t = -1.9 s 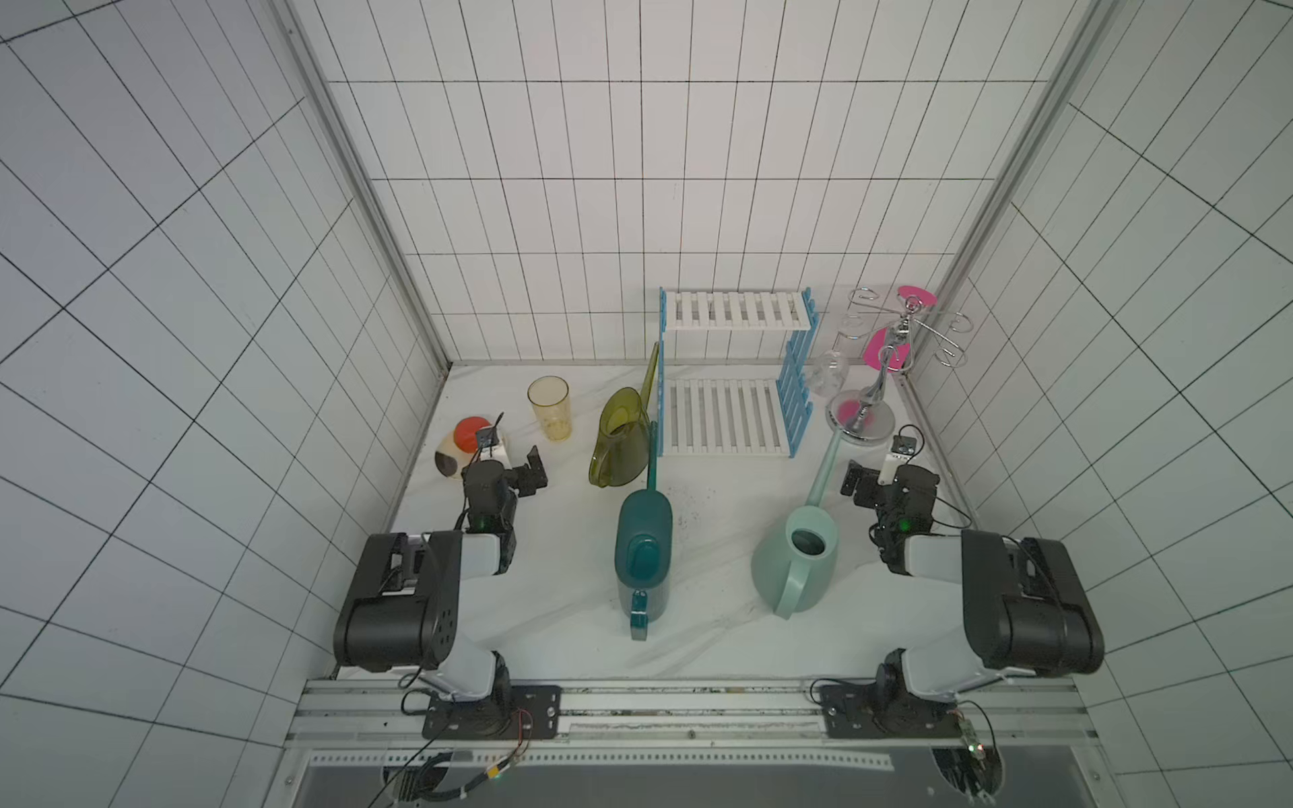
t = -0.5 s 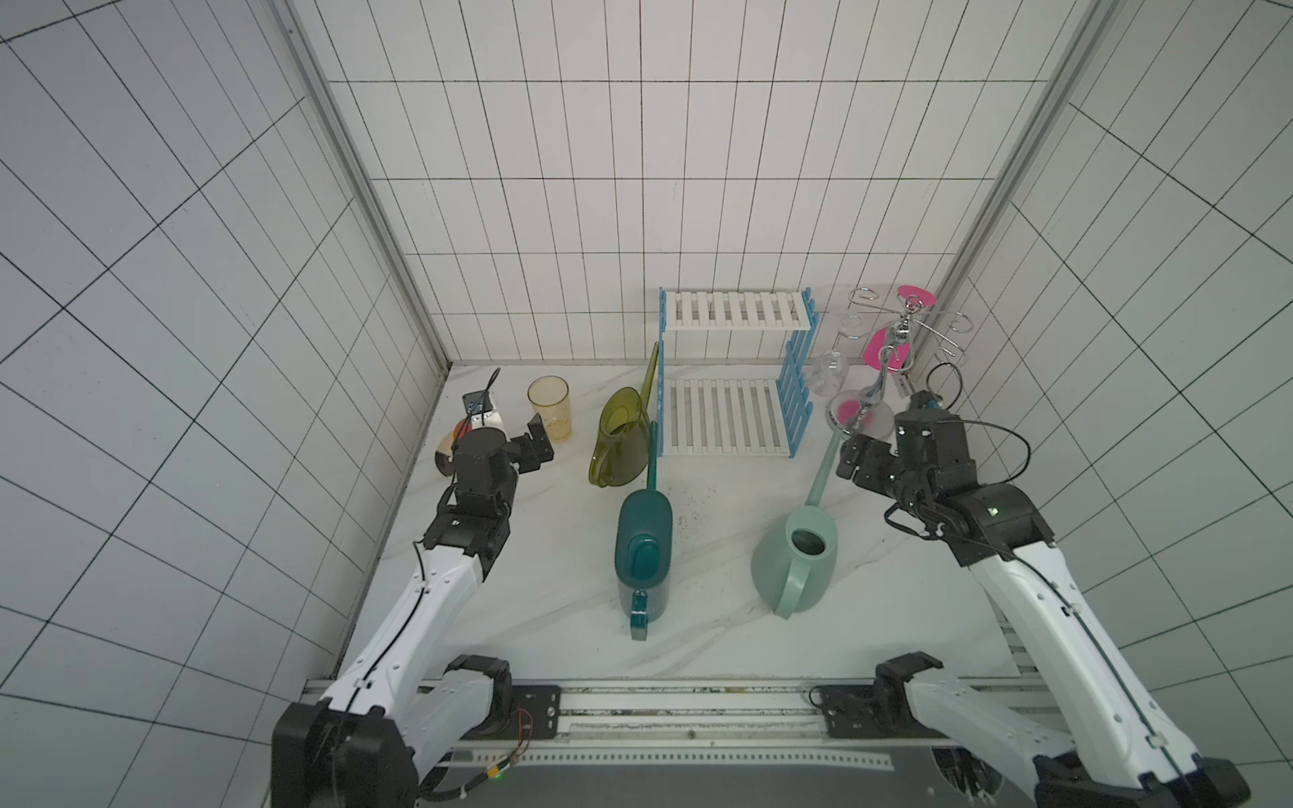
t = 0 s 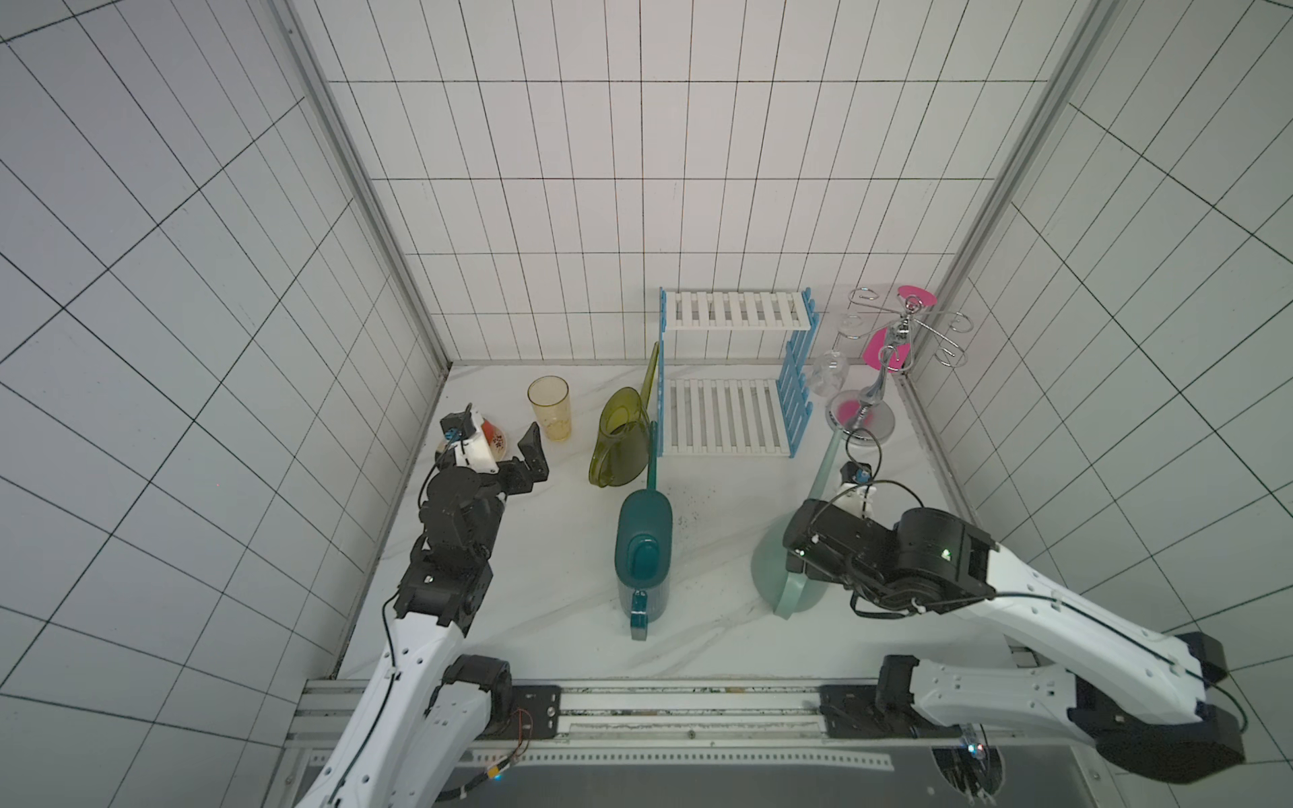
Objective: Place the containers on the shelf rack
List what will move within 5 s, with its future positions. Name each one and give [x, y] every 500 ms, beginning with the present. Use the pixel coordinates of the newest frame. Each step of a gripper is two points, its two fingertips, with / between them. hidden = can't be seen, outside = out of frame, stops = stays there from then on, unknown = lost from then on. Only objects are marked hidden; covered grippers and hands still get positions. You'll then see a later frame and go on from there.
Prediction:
mint green watering can: [798, 551] [798, 551] [798, 551] [799, 548] [801, 543] [801, 540] [795, 540] [790, 541] [768, 514] [755, 483] [753, 457]
robot's left gripper: [478, 435]/[535, 427] [480, 445]/[535, 434] [483, 446]/[538, 436] [484, 446]/[538, 435] [488, 450]/[541, 439] [499, 462]/[546, 445] [504, 466]/[551, 449] [510, 461]/[556, 443] [527, 448]/[574, 434] stops
robot's right gripper: [795, 538]/[862, 549] [776, 564]/[839, 586] [783, 570]/[829, 589] [790, 579]/[807, 585] [797, 582]/[814, 587] [801, 584]/[818, 587] [803, 581]/[820, 583] [798, 588]/[815, 586] [776, 552]/[792, 550] [763, 509]/[779, 508] [761, 483]/[776, 482]

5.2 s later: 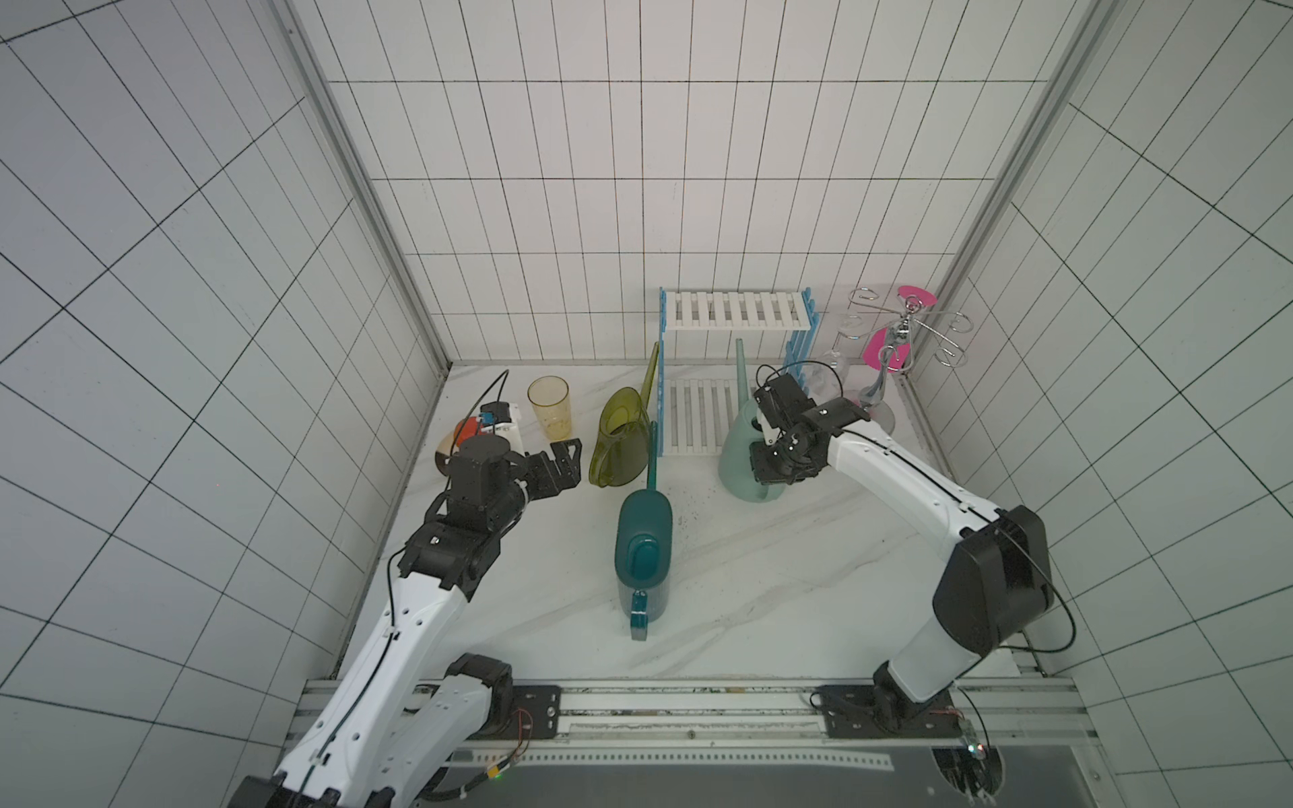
mint green watering can: [752, 446] [750, 426] [750, 410] [752, 398] stops
robot's left gripper: [530, 455]/[578, 444] [532, 457]/[581, 446] [533, 457]/[582, 447] [535, 458]/[584, 450] [540, 459]/[589, 452] [536, 463]/[587, 457] [528, 467]/[579, 457] [572, 519]/[628, 524] [601, 560]/[662, 575] [599, 602]/[655, 608] [618, 614]/[656, 620]
robot's right gripper: [760, 473]/[775, 472] [756, 450]/[770, 449] [753, 433]/[766, 432] [754, 421]/[767, 420] [753, 421]/[767, 420] [749, 430]/[778, 429] [759, 450]/[805, 448] [776, 467]/[830, 471] [784, 473]/[840, 478] stops

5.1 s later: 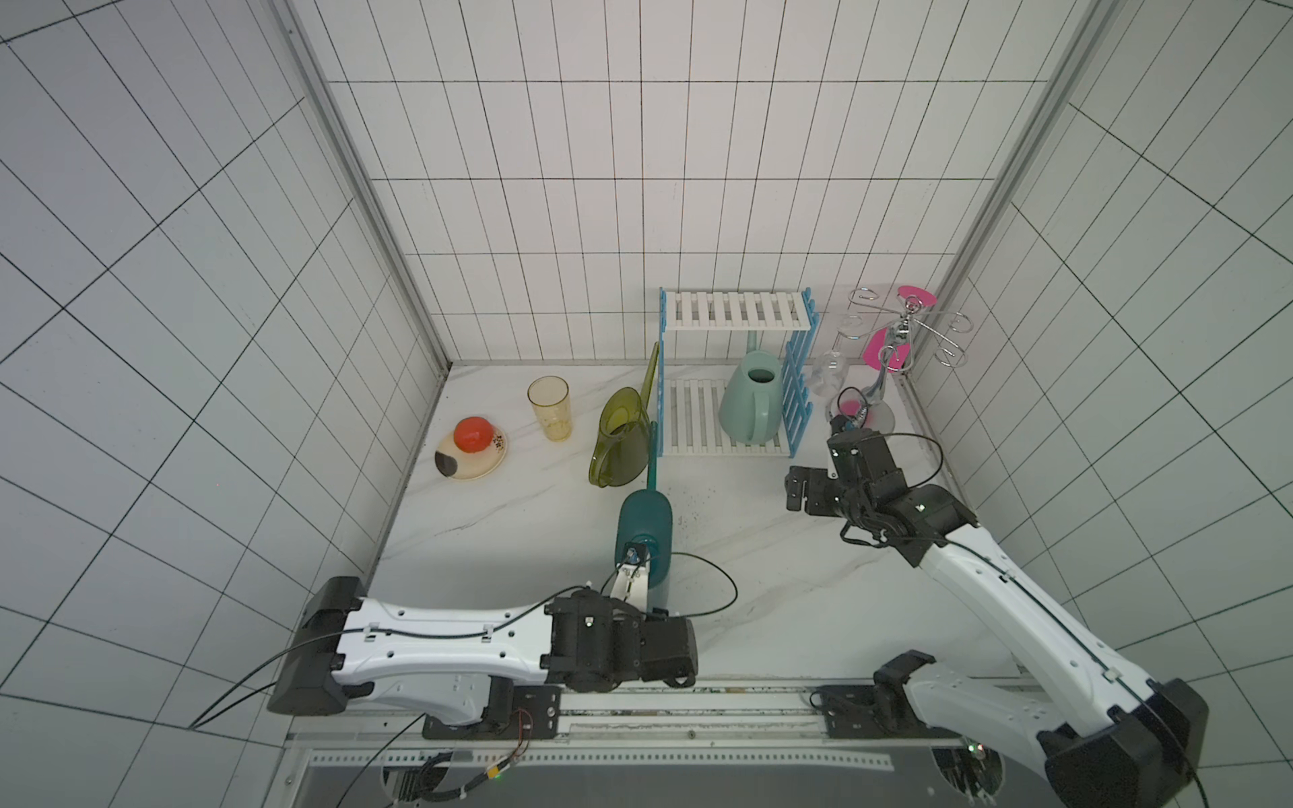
dark teal watering can: [644, 547] [641, 547] [638, 547] [646, 547] [677, 543] [683, 537] [671, 515] [693, 493] [687, 473] [685, 442] [695, 426]
robot's left gripper: [621, 615]/[658, 622] [624, 616]/[650, 620] [625, 613]/[640, 615] [629, 613]/[643, 616] [649, 609]/[662, 615] [654, 602]/[667, 608] [650, 580]/[663, 584] [669, 560]/[682, 565] [666, 539]/[679, 543] [669, 506]/[682, 508] [680, 485]/[693, 488]

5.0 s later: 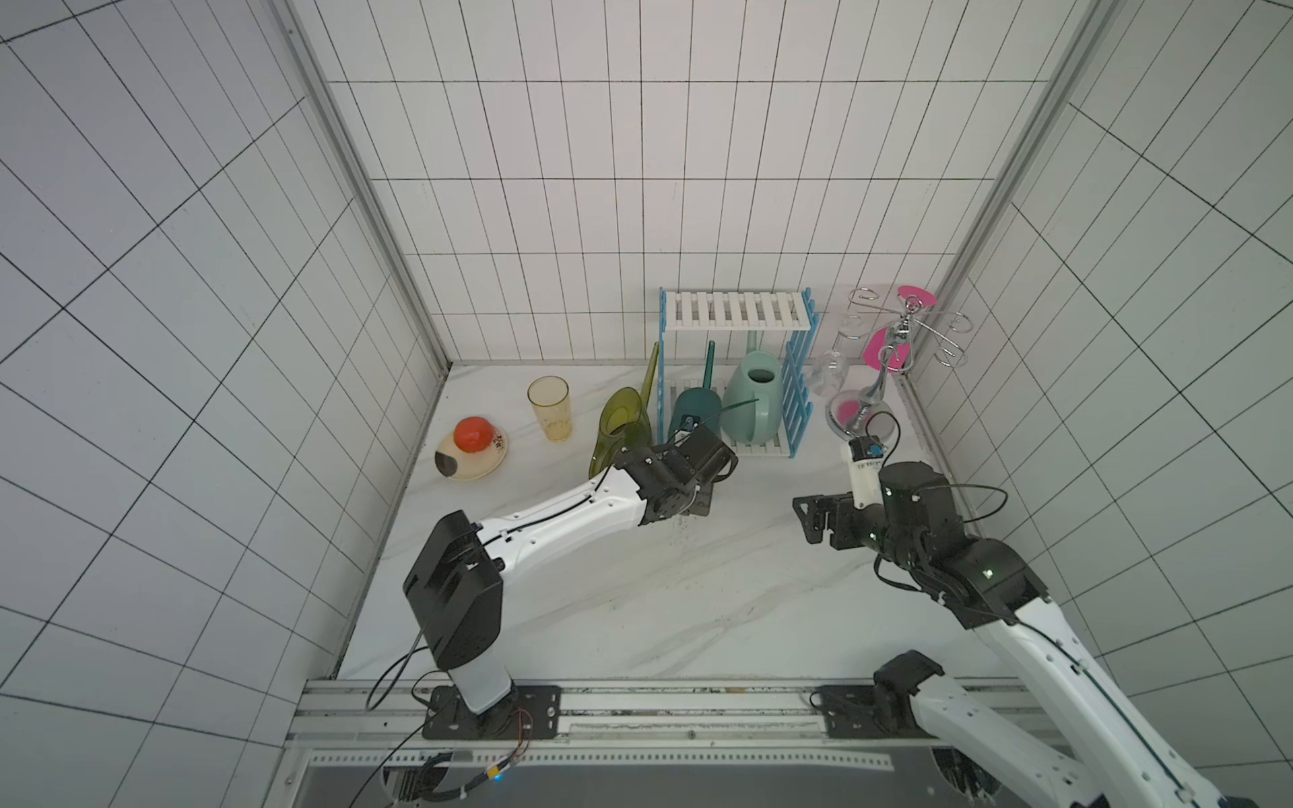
dark teal watering can: [695, 426] [699, 408] [698, 400] [697, 393] stops
robot's left gripper: [680, 485]/[693, 488] [684, 463]/[697, 465] [687, 450]/[699, 452] [687, 432]/[699, 434] [687, 420]/[698, 422] [688, 417]/[699, 419] [685, 416]/[706, 418] [677, 414]/[702, 418] [617, 426]/[663, 432] [520, 457]/[576, 452] [560, 474]/[609, 474]
robot's right gripper: [794, 503]/[847, 497] [785, 510]/[835, 500] [787, 510]/[837, 500] [785, 511]/[835, 500] [783, 512]/[832, 501] [783, 512]/[832, 501] [783, 513]/[833, 502] [784, 513]/[833, 502] [784, 508]/[834, 497] [724, 525]/[768, 506] [729, 515]/[776, 498]

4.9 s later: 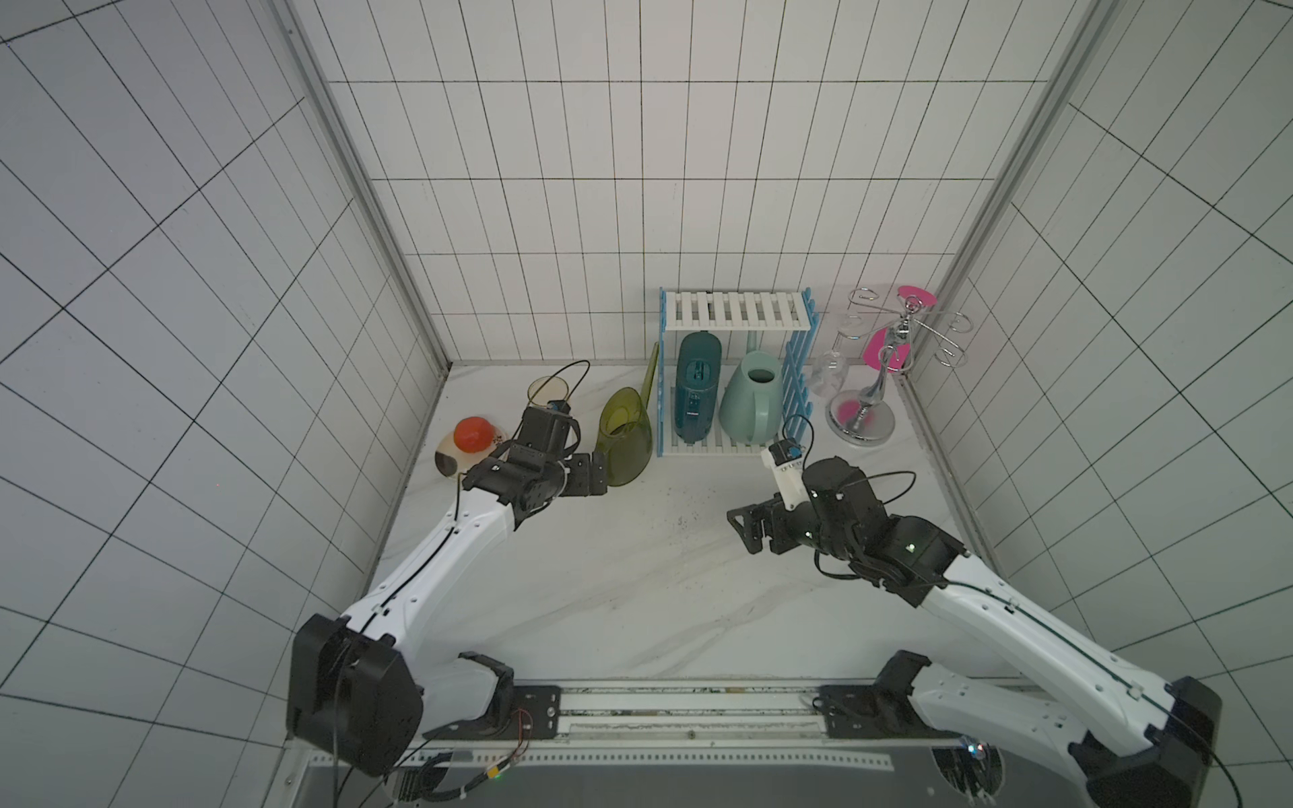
translucent olive watering can: [622, 432] [622, 432] [620, 431] [615, 429] [611, 427] [606, 408] [634, 349] [698, 286] [708, 274] stops
robot's left gripper: [555, 471]/[605, 470] [576, 460]/[620, 464] [595, 458]/[618, 461] [598, 459]/[613, 461] [595, 456]/[608, 458] [586, 435]/[600, 437] [594, 388]/[609, 390] [673, 309]/[687, 313] [683, 303]/[696, 308] stops

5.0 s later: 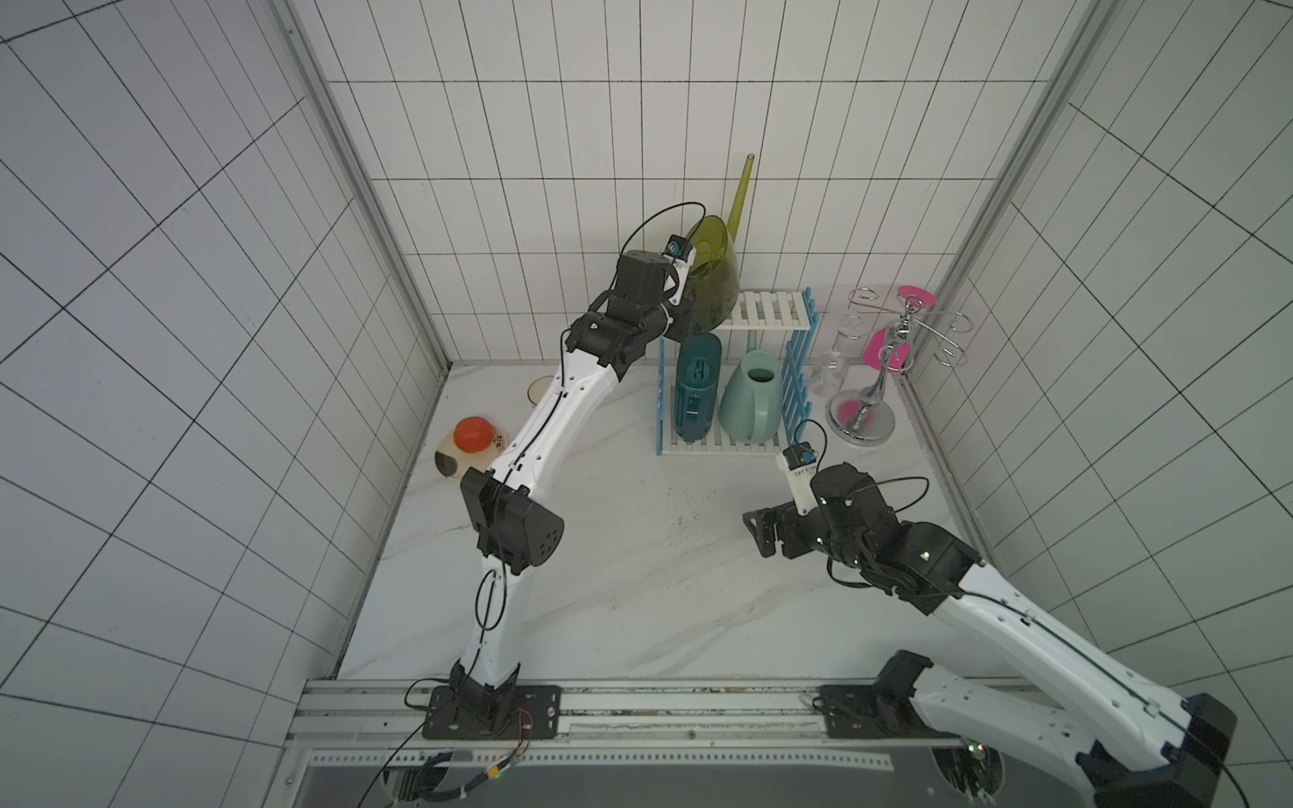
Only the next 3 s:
robot's left gripper: [681, 298]/[696, 303] [682, 291]/[698, 297] [666, 312]/[690, 322] [513, 394]/[568, 394] [490, 465]/[539, 457] stops
robot's right gripper: [744, 518]/[794, 502] [745, 518]/[795, 501] [750, 514]/[801, 498] [842, 461]/[903, 468] [887, 484]/[939, 507] [847, 462]/[897, 471] [849, 460]/[898, 469]

